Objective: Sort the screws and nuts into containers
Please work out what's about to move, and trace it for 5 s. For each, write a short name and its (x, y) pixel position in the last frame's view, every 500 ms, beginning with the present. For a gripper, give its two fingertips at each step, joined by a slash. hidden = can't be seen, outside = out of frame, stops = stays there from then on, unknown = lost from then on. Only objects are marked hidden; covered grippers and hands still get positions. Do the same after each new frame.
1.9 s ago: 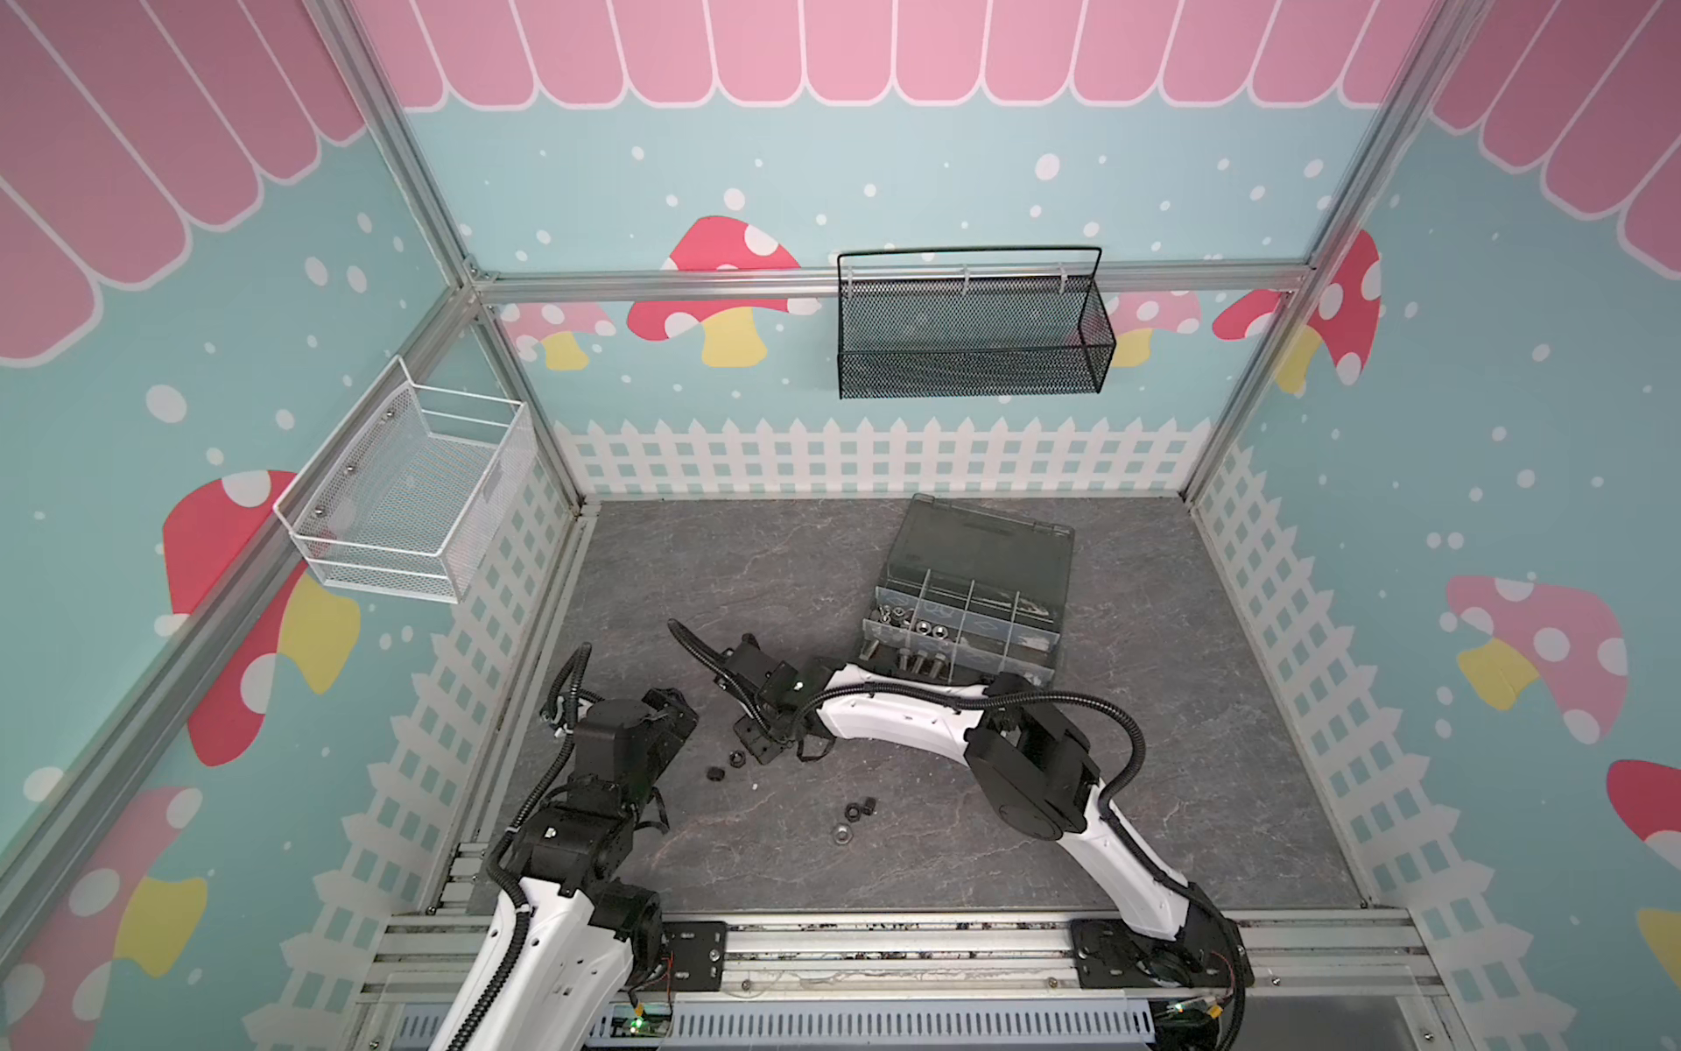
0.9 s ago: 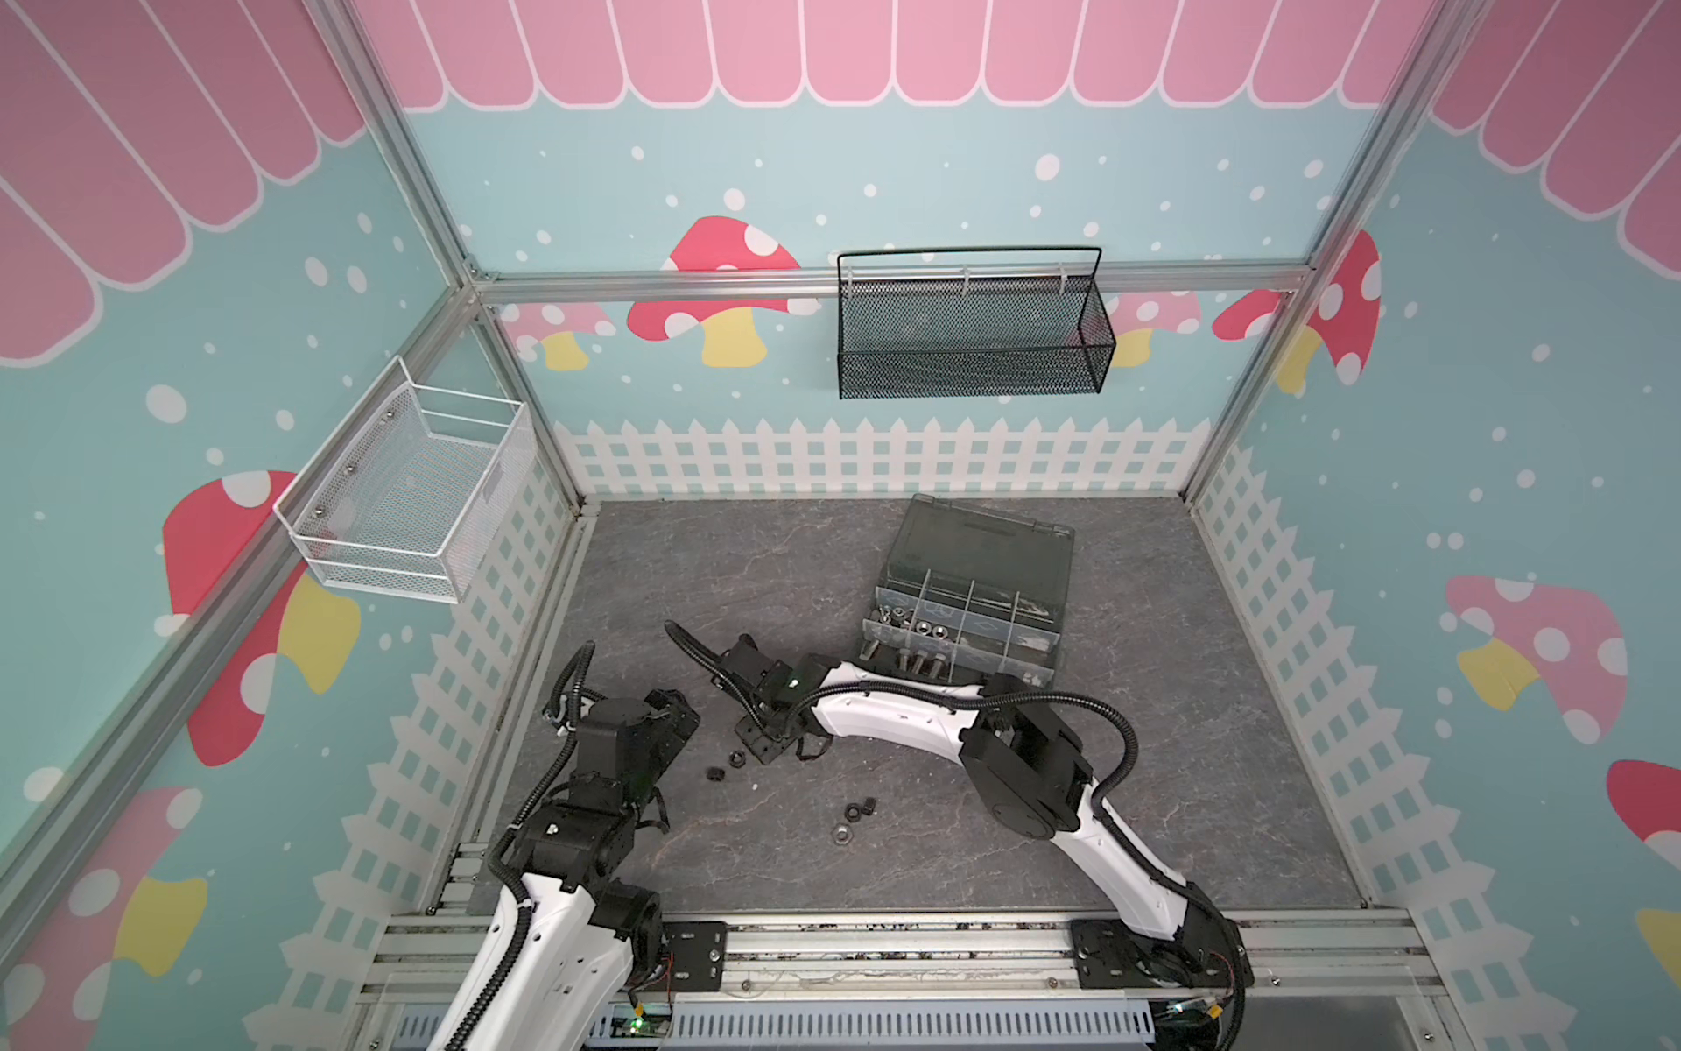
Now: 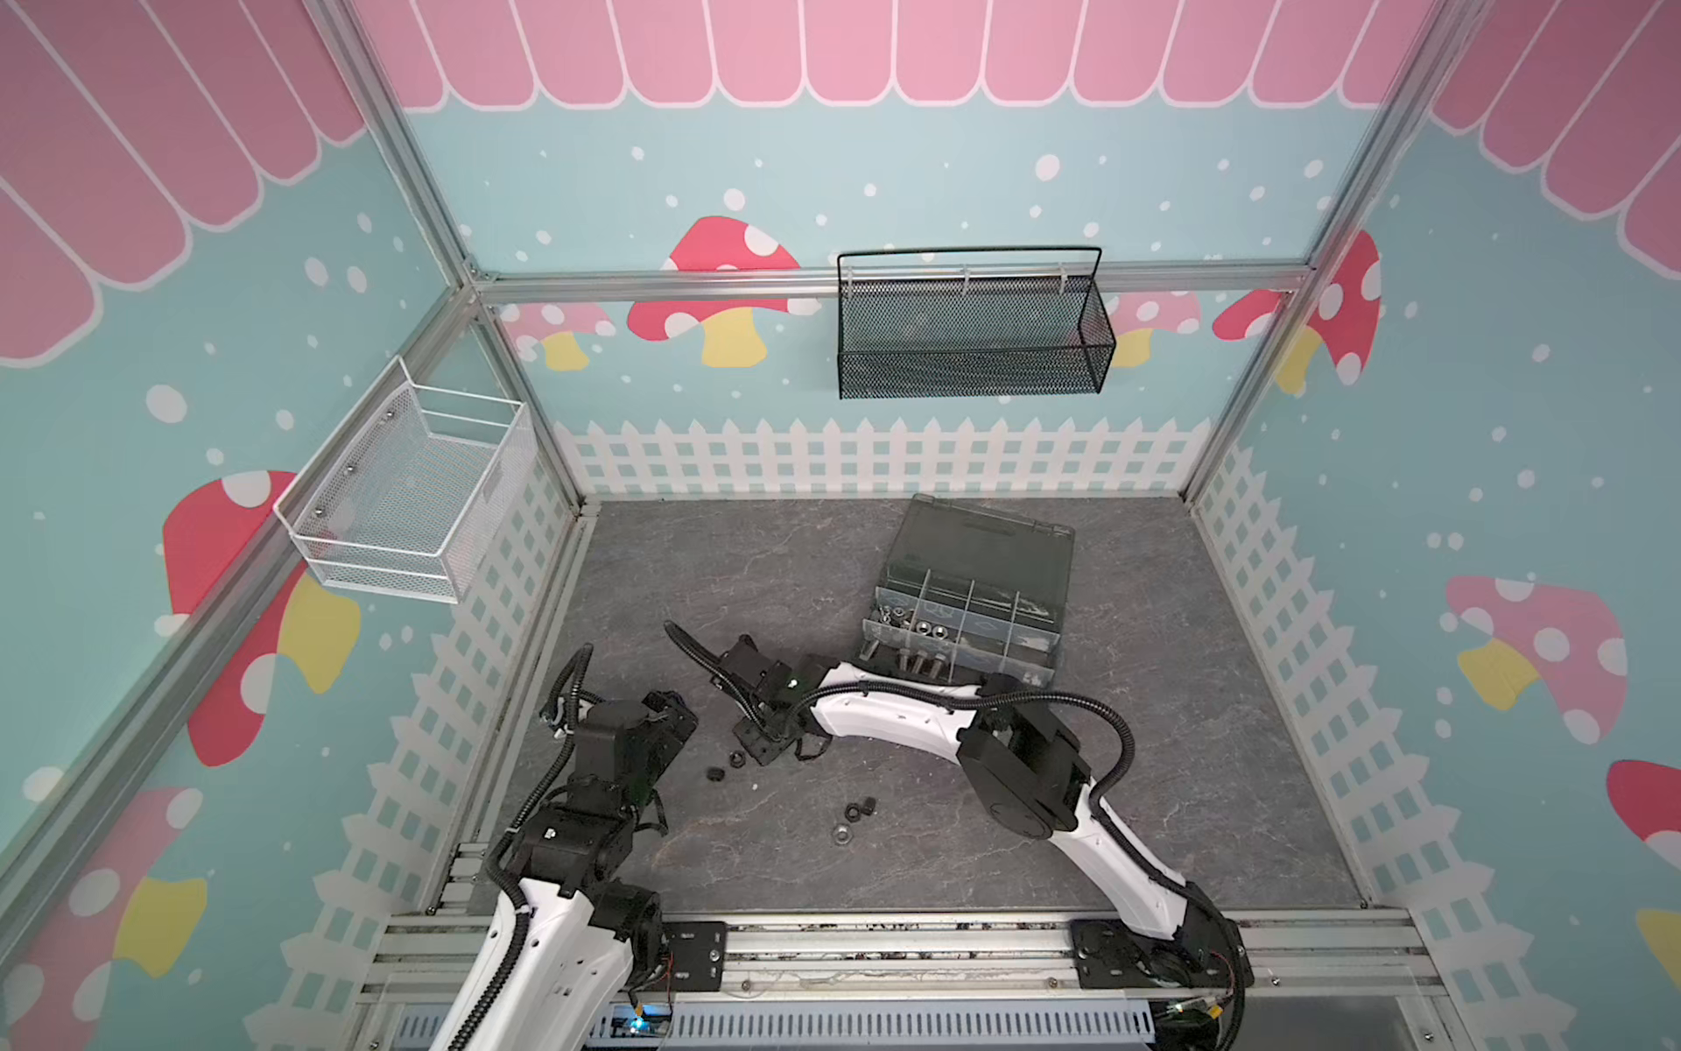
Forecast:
robot's right gripper: (759, 738)/(769, 728) (762, 739)/(772, 730) (810, 735)/(820, 727) (867, 665)/(879, 660) (924, 624)/(935, 621) (933, 622)/(944, 619) (929, 616)/(951, 611) (936, 618)/(960, 611) (896, 705)/(918, 694) (862, 799)/(882, 784) (848, 854)/(865, 836)

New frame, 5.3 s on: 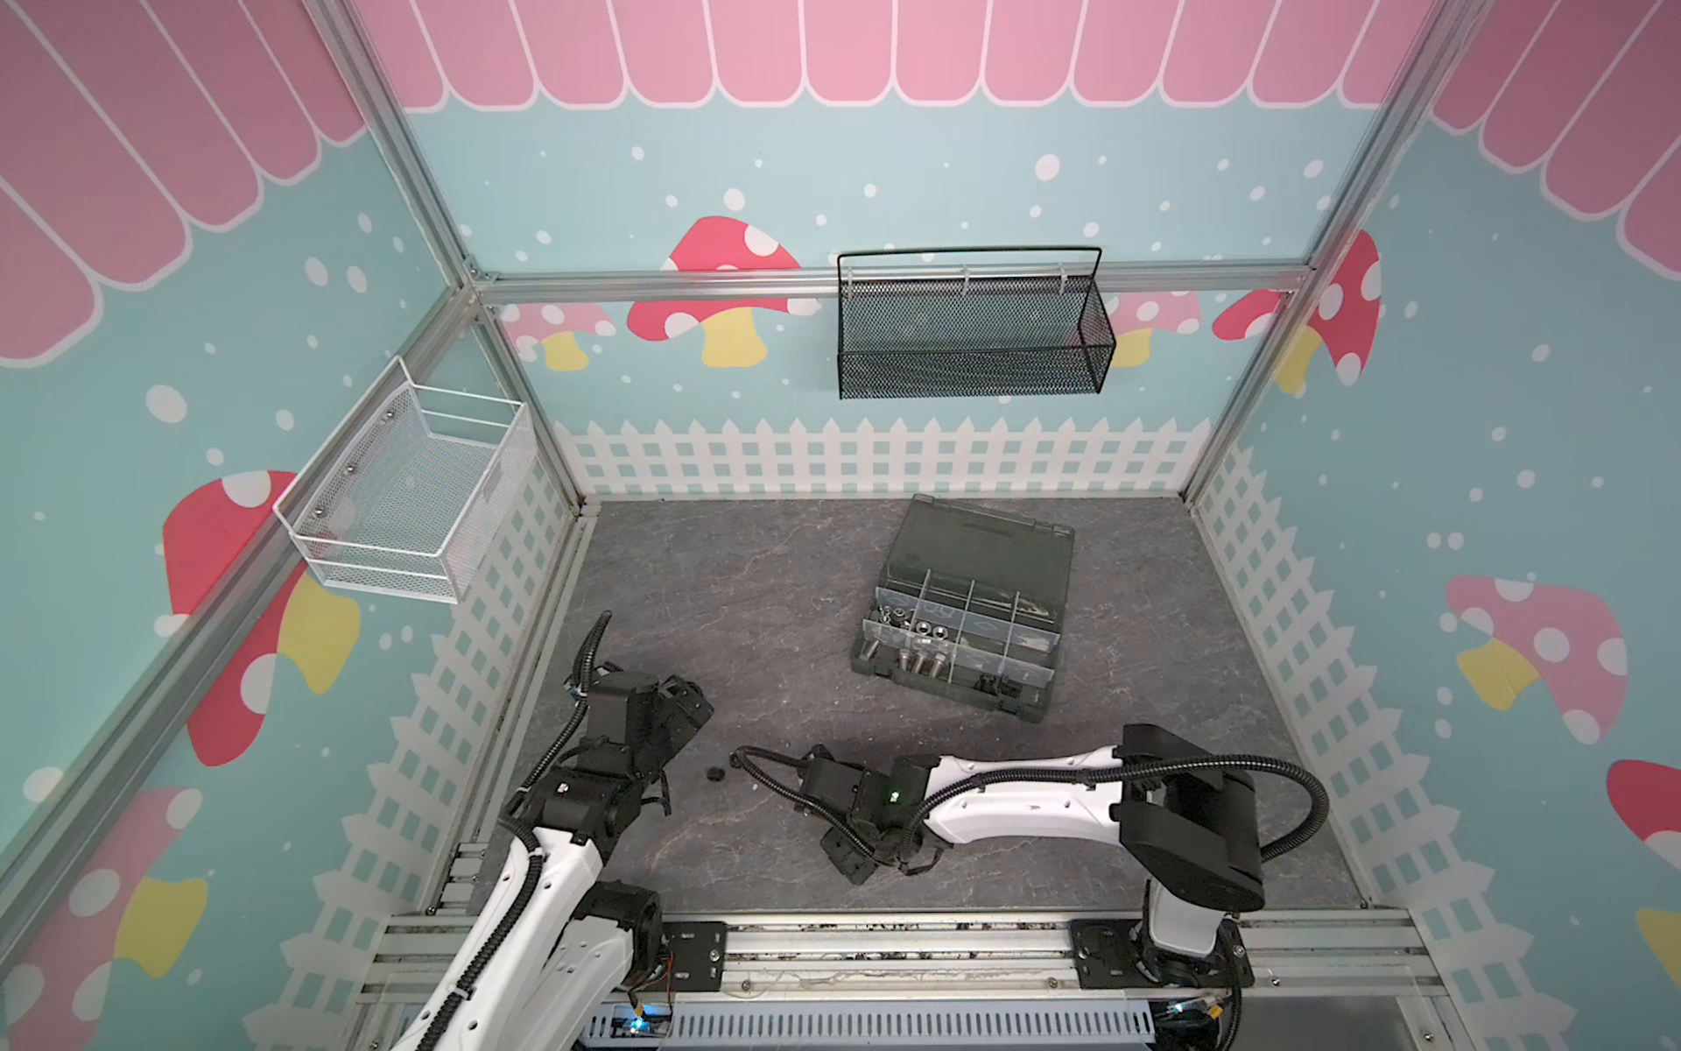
robot's right gripper: (841, 854)/(859, 836) (837, 851)/(854, 832) (832, 843)/(847, 827) (833, 840)/(844, 828) (850, 779)/(862, 770) (935, 642)/(949, 638) (933, 603)/(946, 601) (927, 614)/(943, 611) (925, 613)/(947, 608) (915, 661)/(939, 652) (891, 727)/(918, 714)

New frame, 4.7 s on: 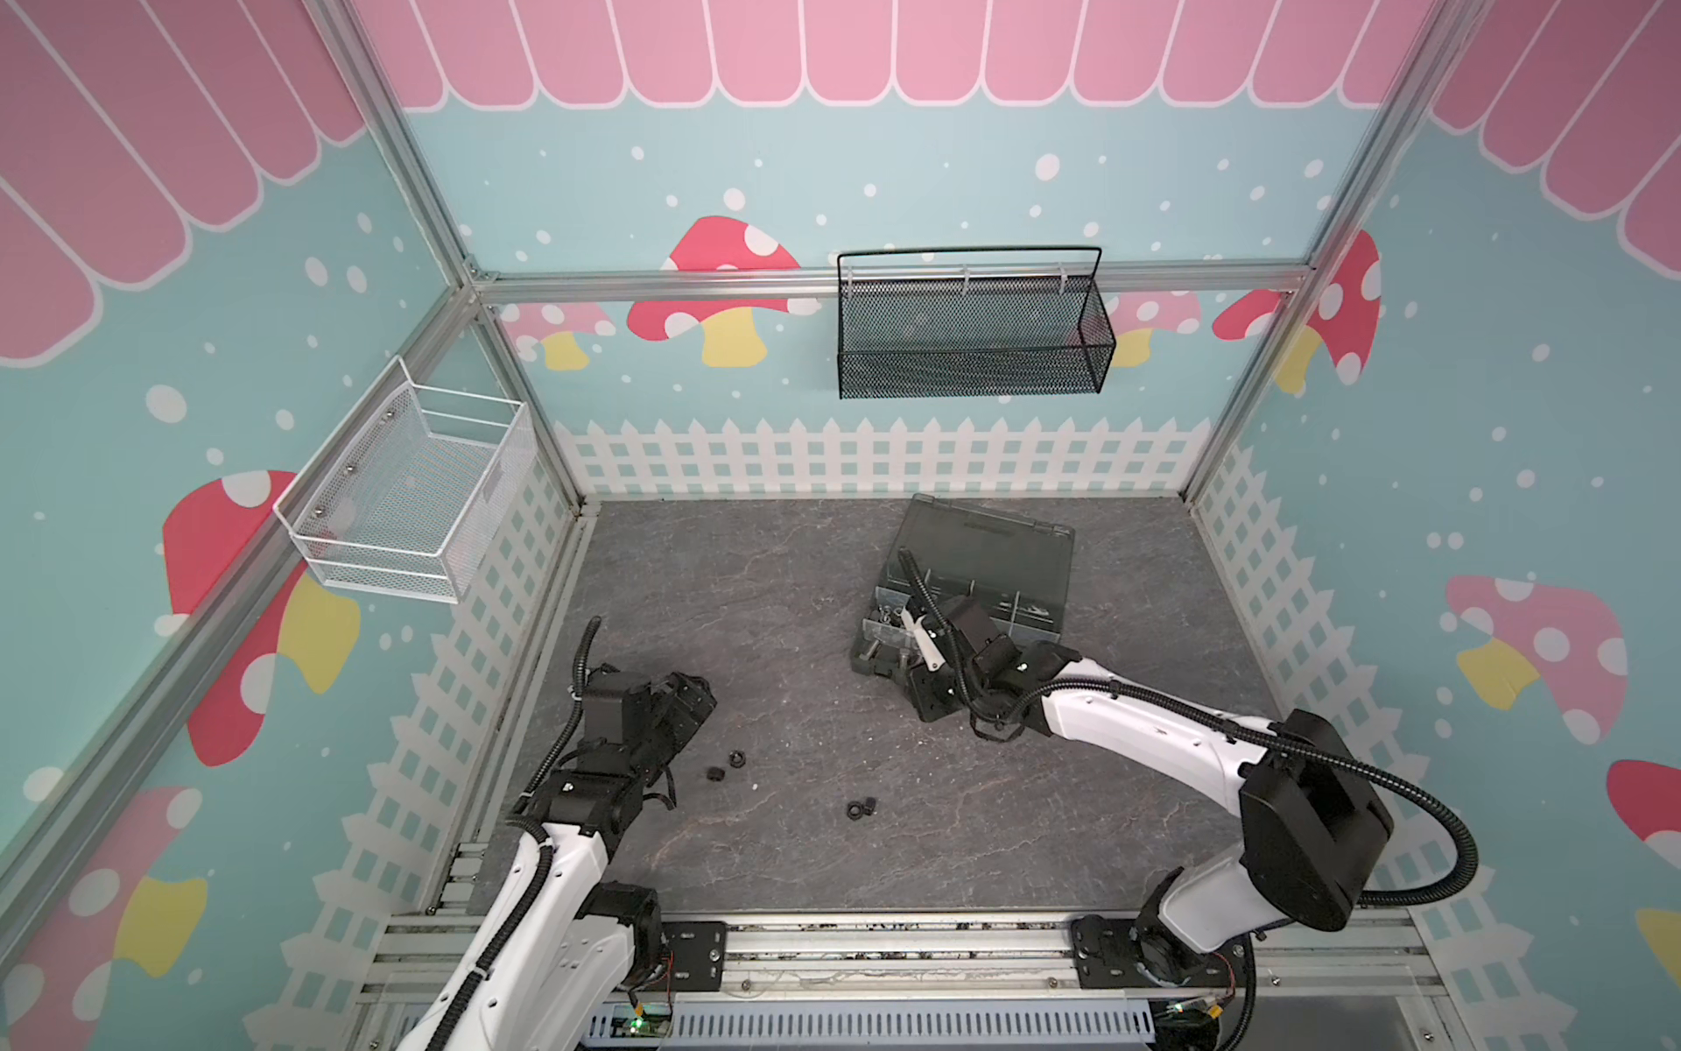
robot's right gripper: (904, 687)/(927, 677) (884, 745)/(913, 729) (857, 803)/(887, 779) (860, 813)/(886, 791) (867, 816)/(889, 797) (866, 812)/(885, 797) (868, 810)/(879, 801) (874, 808)/(885, 799) (885, 795)/(896, 787) (914, 746)/(926, 740) (972, 673)/(985, 670)

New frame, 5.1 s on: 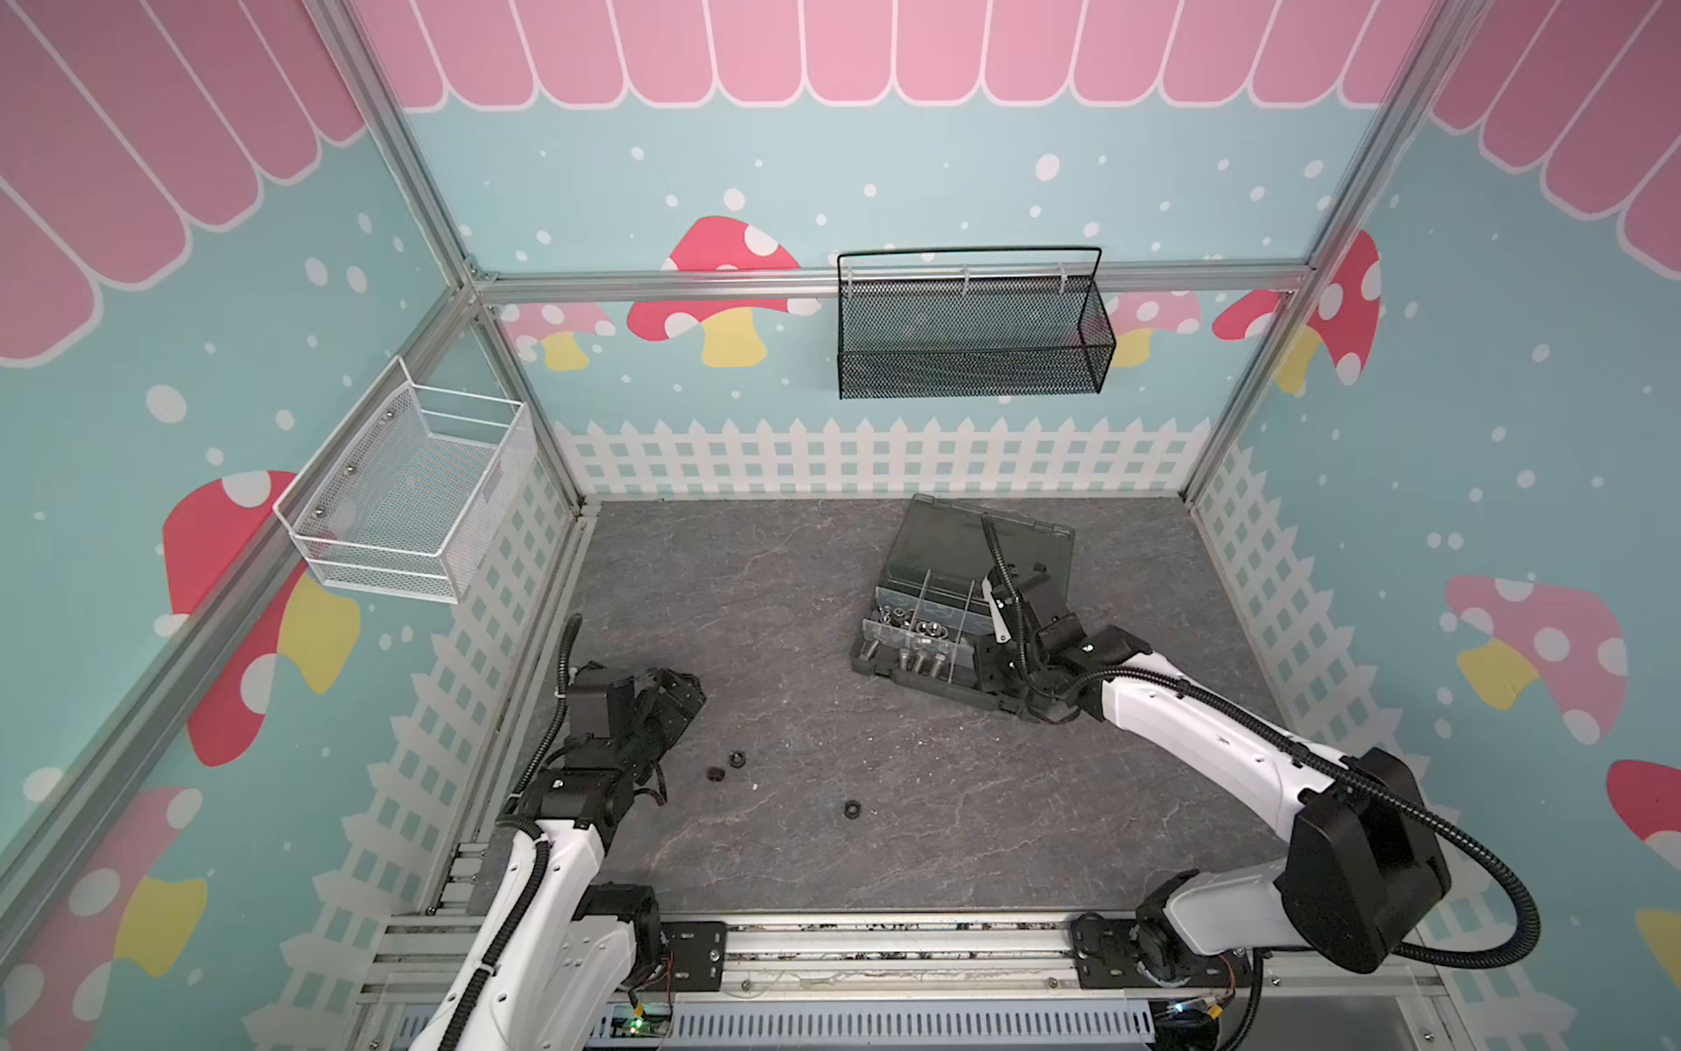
robot's right gripper: (979, 656)/(992, 654) (979, 626)/(991, 624) (981, 635)/(993, 634) (974, 635)/(995, 632) (974, 617)/(998, 614) (922, 657)/(951, 647) (864, 755)/(892, 736) (843, 806)/(870, 782) (846, 817)/(867, 798) (843, 815)/(854, 804) (841, 817)/(855, 805)

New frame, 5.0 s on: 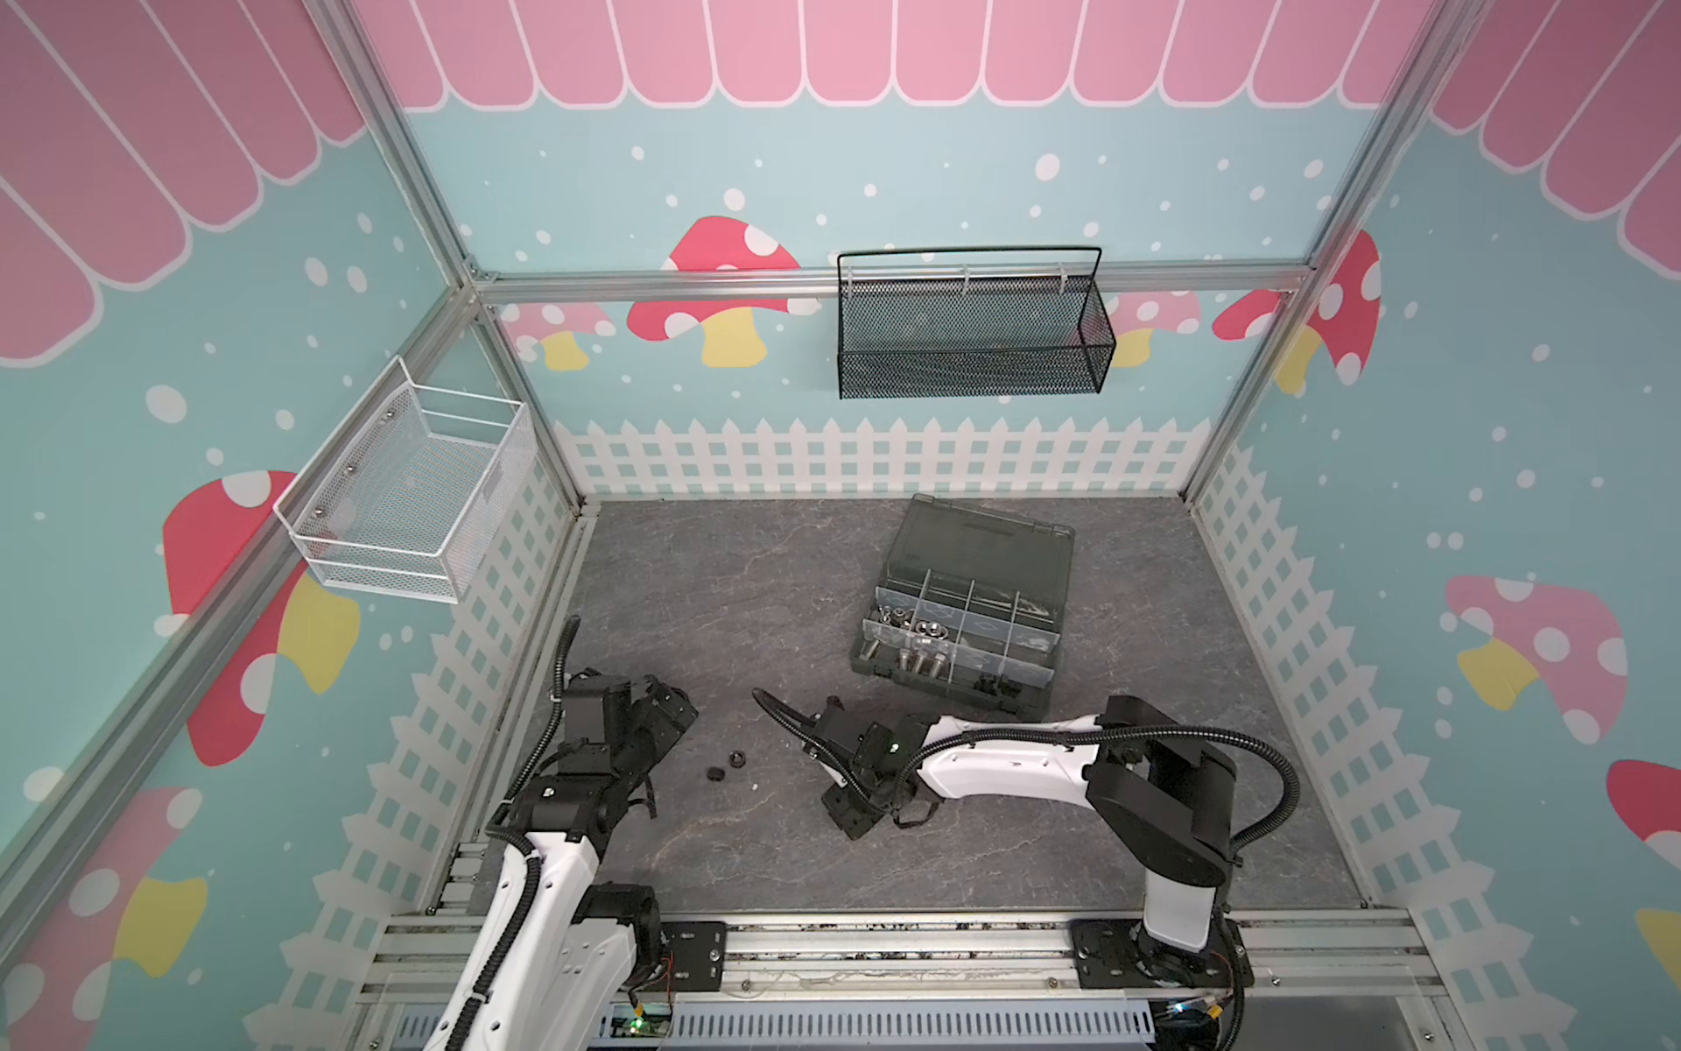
robot's right gripper: (841, 817)/(855, 805) (843, 817)/(853, 808) (843, 816)/(853, 807) (878, 787)/(887, 780) (949, 686)/(960, 683) (977, 640)/(988, 638) (975, 630)/(985, 627) (978, 625)/(989, 623) (978, 633)/(995, 630) (980, 618)/(1004, 613) (957, 622)/(987, 612)

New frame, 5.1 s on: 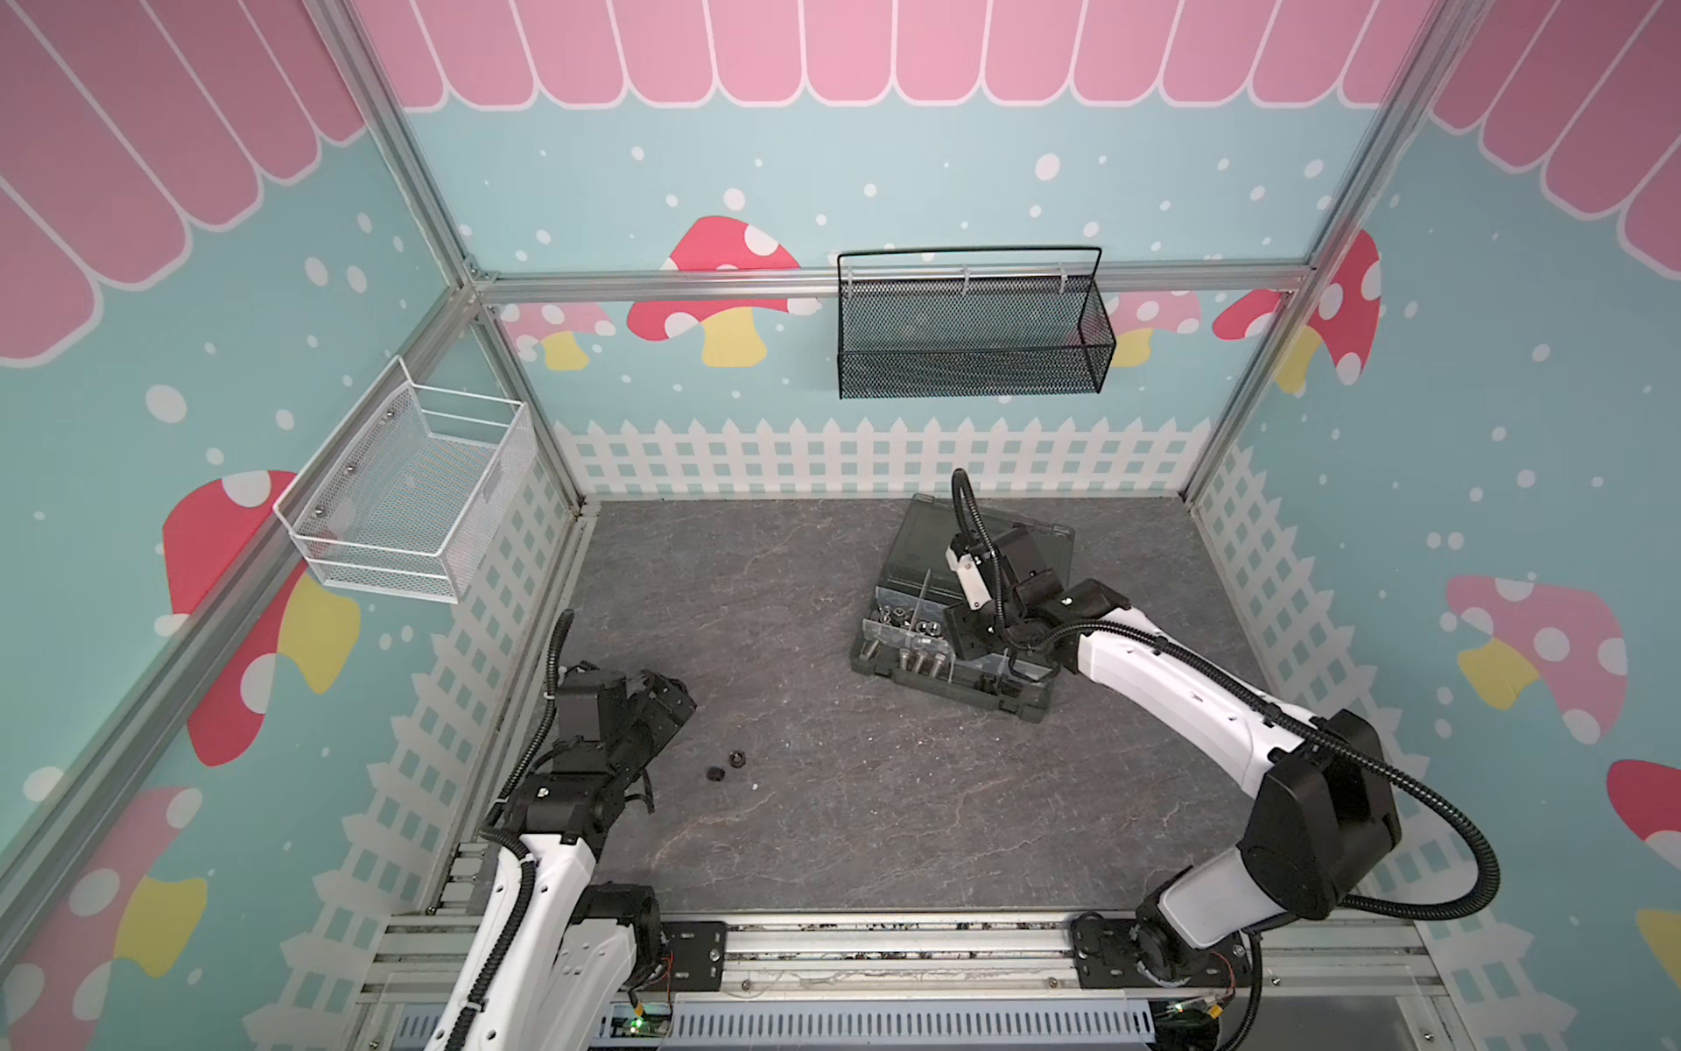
robot's left gripper: (635, 740)/(680, 687) (626, 744)/(675, 691) (615, 756)/(667, 702) (605, 764)/(658, 709) (606, 767)/(658, 712) (608, 771)/(660, 715) (611, 769)/(663, 714) (617, 768)/(669, 714) (628, 765)/(681, 714) (659, 760)/(715, 716) (660, 757)/(715, 712)
robot's right gripper: (944, 630)/(976, 619) (871, 687)/(902, 668) (814, 727)/(843, 704) (749, 761)/(773, 737) (731, 767)/(748, 748) (736, 759)/(744, 750) (753, 762)/(762, 754) (820, 760)/(829, 752) (887, 699)/(897, 694) (967, 636)/(978, 634) (988, 628)/(998, 626)

